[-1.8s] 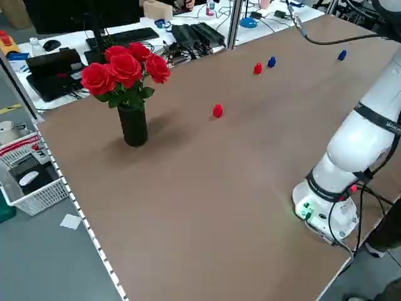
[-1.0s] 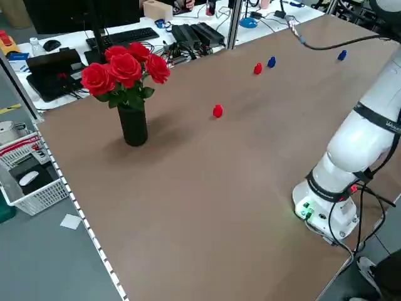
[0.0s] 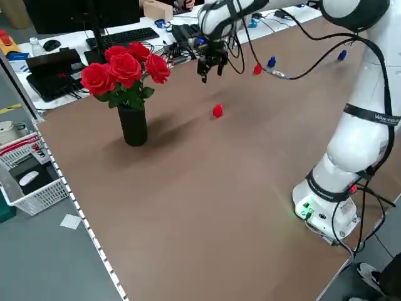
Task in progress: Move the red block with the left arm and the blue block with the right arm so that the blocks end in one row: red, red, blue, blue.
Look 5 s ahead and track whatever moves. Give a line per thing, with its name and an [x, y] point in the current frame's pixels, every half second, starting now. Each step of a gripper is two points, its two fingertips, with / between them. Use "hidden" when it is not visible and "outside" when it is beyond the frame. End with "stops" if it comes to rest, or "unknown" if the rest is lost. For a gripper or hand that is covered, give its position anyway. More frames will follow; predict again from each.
red block: [217, 111] [217, 111] [217, 111] [217, 110] [216, 110] [217, 106] [221, 98] [225, 90] [232, 83] [234, 79] [234, 78]
blue block: [342, 55] [342, 55] [342, 55] [342, 55] [342, 55] [341, 55] hidden hidden [328, 56] [323, 55] [316, 55]
left gripper: [204, 82]/[220, 75] [209, 94]/[223, 87] [213, 104]/[226, 98] [213, 105]/[224, 100] [214, 106]/[221, 102] [216, 103]/[221, 100] [219, 95]/[224, 93] [224, 88]/[229, 85] [230, 81]/[235, 79] [233, 77]/[238, 75] [233, 75]/[238, 73]
right gripper: [350, 30]/[362, 33] [343, 39]/[356, 42] [339, 47]/[351, 50] [340, 49]/[349, 51] [341, 50]/[347, 52] [341, 51]/[346, 52] [338, 52]/[343, 53] [335, 52]/[340, 53] [329, 52]/[334, 53] [322, 51]/[327, 52] [315, 51]/[320, 52]

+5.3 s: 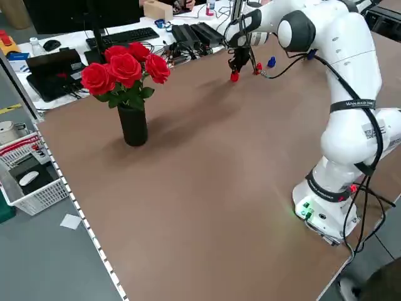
blue block: [311, 55] [303, 55] [296, 55] [292, 56] [290, 56] [289, 56] stops
left gripper: [233, 74]/[238, 71] [234, 74]/[239, 71] [236, 73]/[241, 71] [237, 73]/[242, 70] [238, 73]/[243, 70] [238, 73]/[243, 71] [239, 73]/[244, 71] [239, 72]/[246, 70] [239, 71]/[248, 67] [239, 70]/[251, 65] [227, 37]/[242, 34]
right gripper: [311, 50]/[316, 51] [302, 51]/[307, 52] [295, 51]/[300, 52] [291, 52]/[296, 53] [289, 52]/[294, 53] [288, 52]/[293, 53] [287, 52]/[292, 53] [286, 52]/[293, 52] [285, 51]/[294, 52] [284, 51]/[296, 51] [299, 23]/[311, 24]

